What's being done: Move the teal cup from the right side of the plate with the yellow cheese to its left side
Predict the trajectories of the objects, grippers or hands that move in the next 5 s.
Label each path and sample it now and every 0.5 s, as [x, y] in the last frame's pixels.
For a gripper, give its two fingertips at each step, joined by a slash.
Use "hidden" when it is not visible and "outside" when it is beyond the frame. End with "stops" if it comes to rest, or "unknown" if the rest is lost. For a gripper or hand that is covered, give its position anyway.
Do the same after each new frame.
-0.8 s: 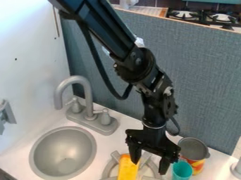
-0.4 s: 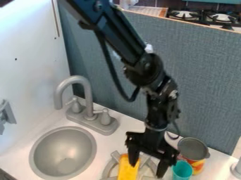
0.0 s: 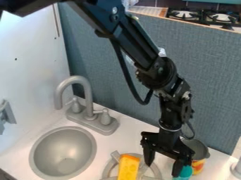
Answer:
teal cup: [182, 173] [182, 173] [182, 174] [178, 174] [170, 174] [152, 173] [129, 172] [106, 170] [92, 172] stops
black robot gripper: [148, 166]/[175, 177] [156, 167]/[182, 177] [157, 169]/[179, 176] [159, 172]/[173, 174] [157, 175]/[164, 174] [139, 175]/[146, 174] [117, 174]/[123, 172] [94, 173]/[101, 170] [80, 177]/[88, 172] [75, 170]/[96, 170] [89, 154]/[115, 161]

